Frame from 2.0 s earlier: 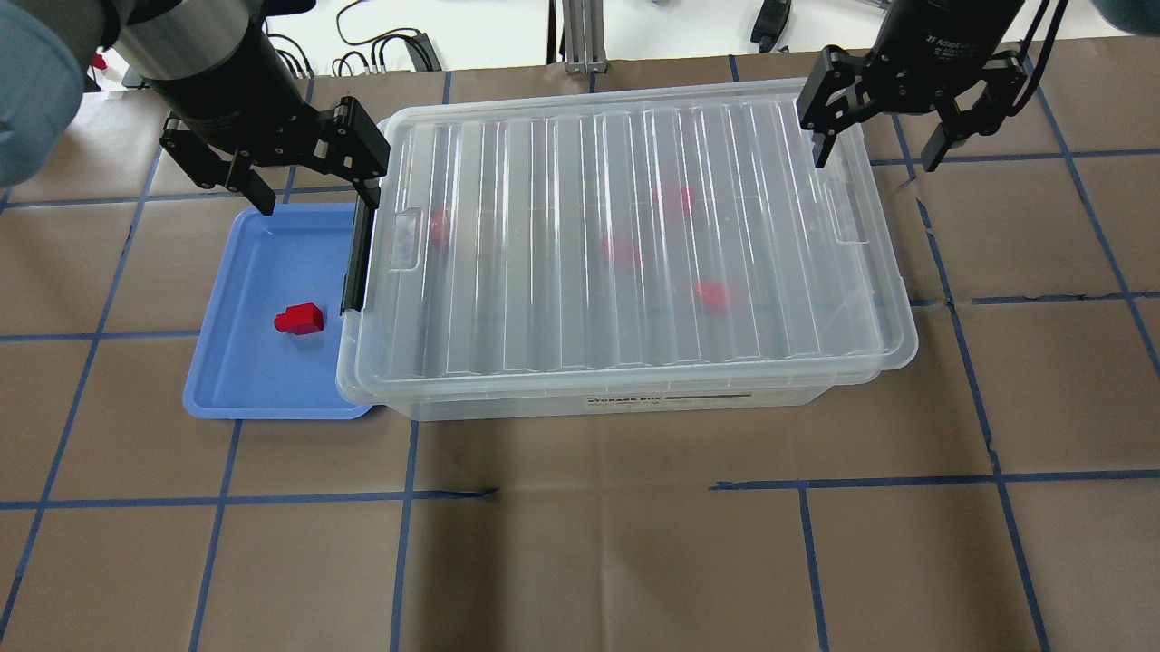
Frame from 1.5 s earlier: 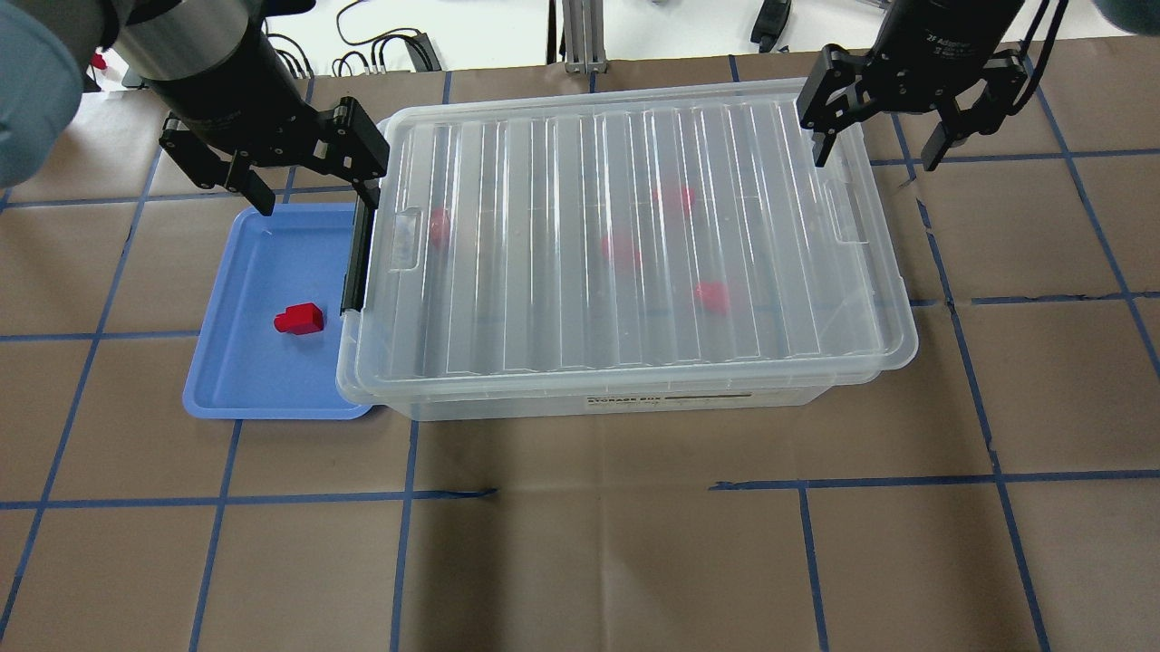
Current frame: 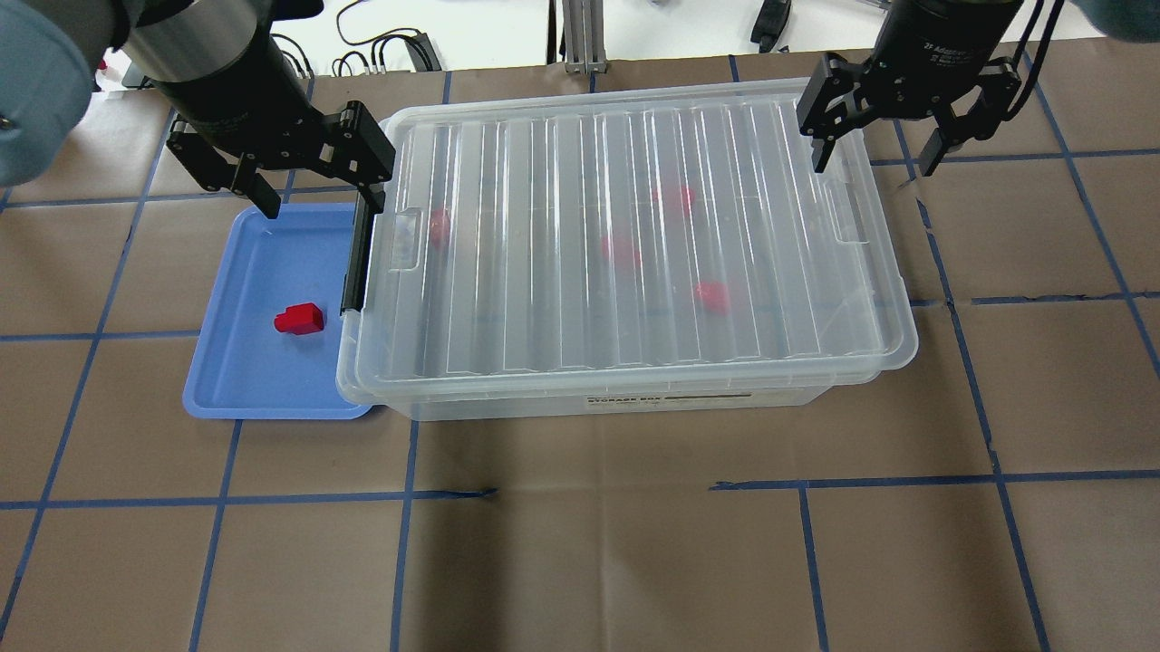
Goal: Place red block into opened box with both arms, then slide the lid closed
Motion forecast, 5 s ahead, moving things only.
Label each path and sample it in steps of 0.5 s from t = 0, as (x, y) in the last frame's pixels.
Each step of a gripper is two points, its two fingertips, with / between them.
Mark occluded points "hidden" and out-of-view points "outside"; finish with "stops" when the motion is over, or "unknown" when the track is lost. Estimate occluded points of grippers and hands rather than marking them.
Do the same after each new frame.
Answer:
clear plastic lid: (625, 235) (625, 235) (625, 235) (625, 235) (625, 235) (685, 233) (747, 230) (793, 230) (811, 227) stops
robot's left gripper: (281, 212)/(377, 206) (260, 234)/(360, 230) (259, 236)/(358, 233) (267, 238)/(365, 235) (264, 233)/(363, 229) (265, 228)/(363, 223) (255, 222)/(350, 225) (197, 210)/(289, 217) (171, 207)/(234, 246) (213, 215)/(227, 279) (245, 245)/(246, 307)
robot's right gripper: (821, 165)/(919, 168) (873, 150)/(964, 147) (886, 207)/(964, 202) (870, 245)/(945, 242) (871, 253)/(944, 248) (917, 251)/(993, 243) (996, 247)/(1073, 239) (1048, 252)/(1130, 244) (1085, 232)/outside (1079, 172)/outside (925, 137)/(1032, 148)

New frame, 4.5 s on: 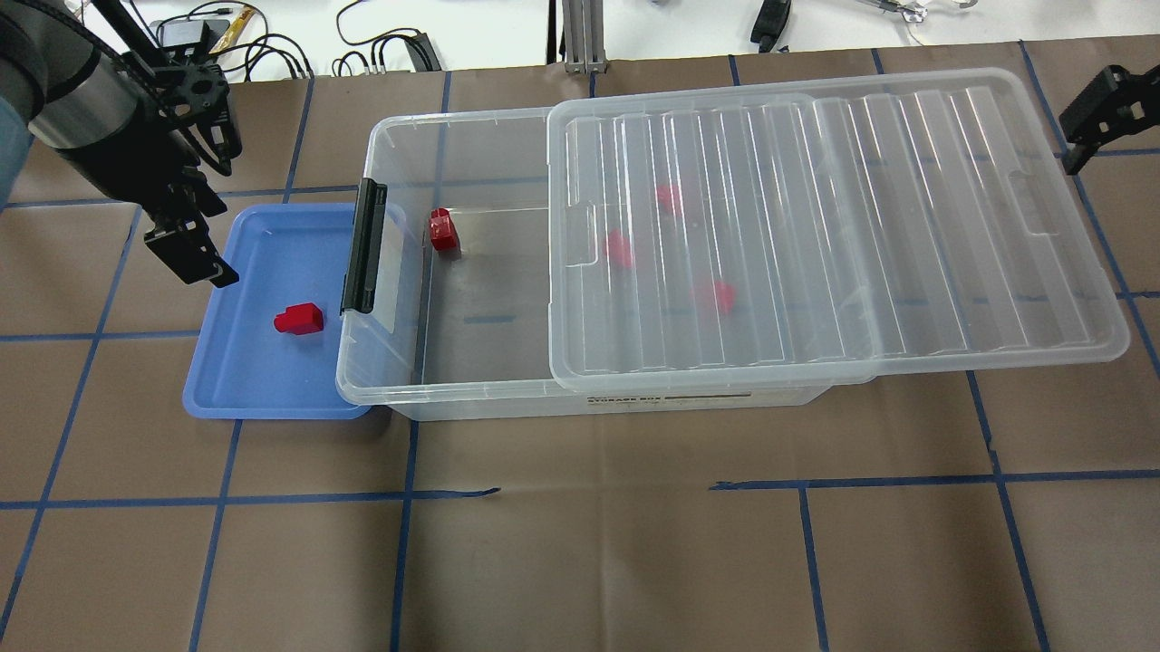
red block: (299, 321) (299, 321) (299, 321) (299, 321) (299, 321) (282, 295) (292, 260) (382, 249) (448, 273) (474, 303) (479, 310)
robot's left gripper: (217, 217)/(229, 280) (247, 248)/(249, 309) (278, 269)/(280, 325) (292, 286)/(294, 337) (298, 300)/(299, 332) (282, 284)/(283, 304) (277, 234)/(276, 258) (373, 213)/(372, 239) (452, 257)/(450, 280) (477, 294)/(475, 316) (477, 285)/(476, 321)
robot's right gripper: (1069, 168)/outside (915, 137)/(1022, 149) (863, 145)/(969, 158) stops

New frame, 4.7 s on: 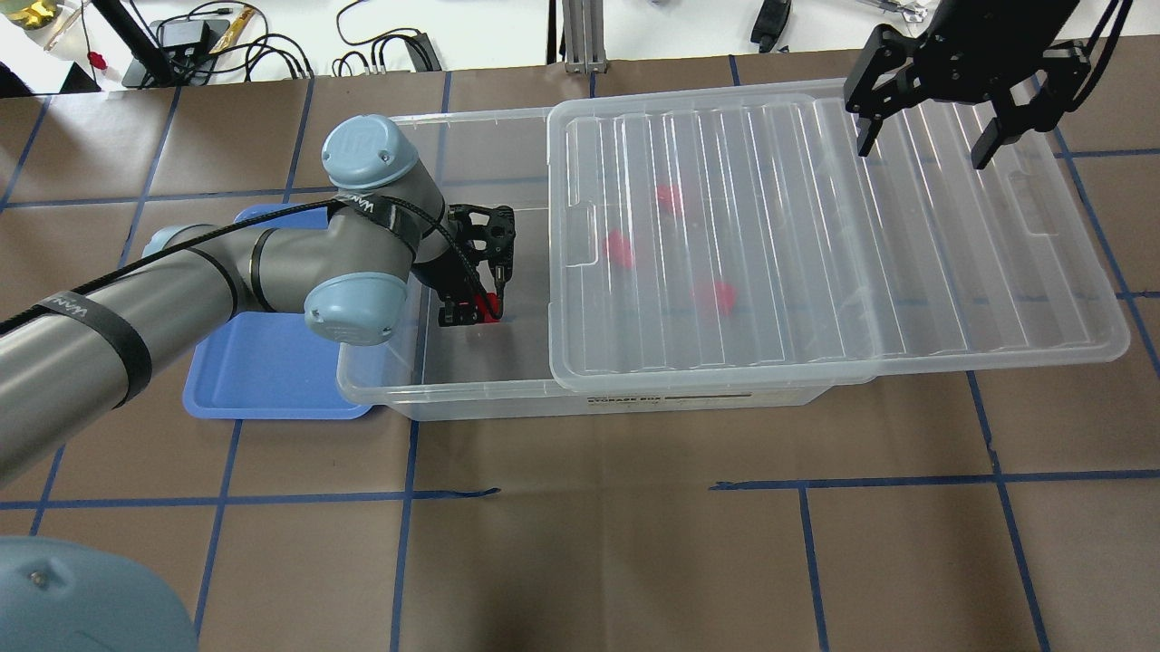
clear plastic lid: (812, 226) (812, 226) (812, 226) (812, 226) (812, 226) (812, 226) (812, 226) (763, 230) (706, 233) (663, 235) (622, 237)
robot's left gripper: (478, 295)/(477, 317) (470, 268)/(469, 316) (424, 201)/(425, 269) (340, 169)/(371, 237) (293, 182)/(367, 222) (287, 181)/(382, 180) (281, 202)/(379, 196) stops
robot's right gripper: (865, 151)/(971, 163) (865, 151)/(971, 162) (867, 152)/(973, 163) (937, 147)/(1041, 146) (1133, 145)/outside outside (1109, 264)/outside (1041, 276)/(1117, 274) (982, 281)/(1056, 280) (927, 284)/(999, 283) (893, 278)/(964, 276)

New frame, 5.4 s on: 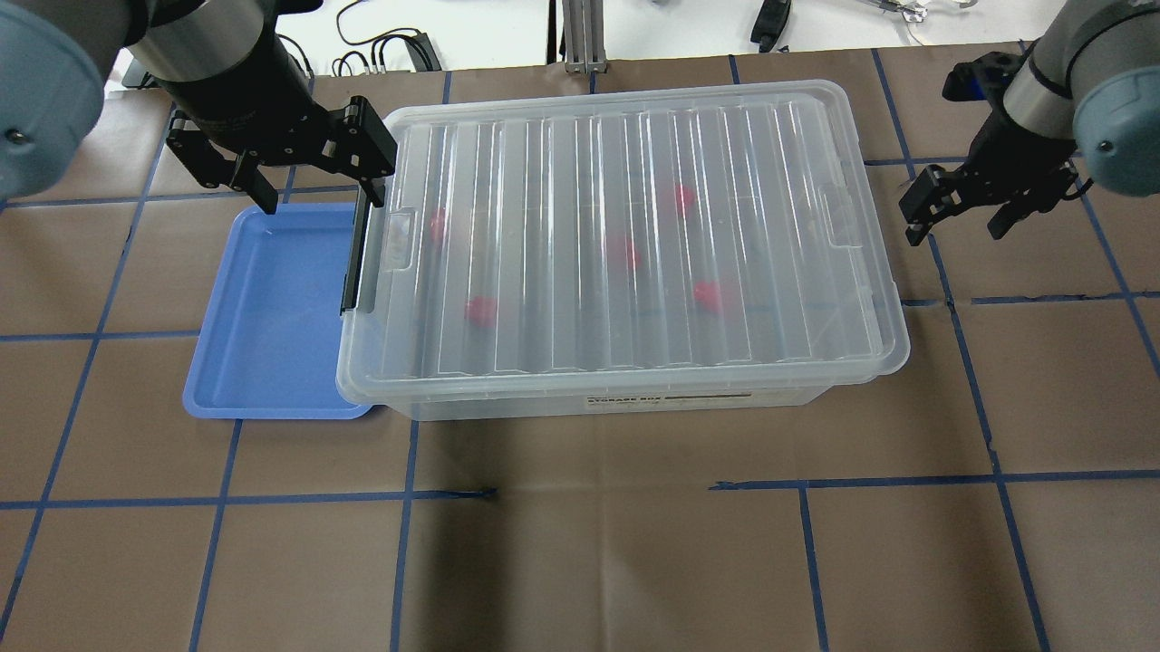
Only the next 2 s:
robot's right gripper: (912, 241)/(988, 235) (956, 154)/(1053, 150) (844, 147)/(947, 146) (835, 150)/(939, 148) (833, 152)/(937, 151)

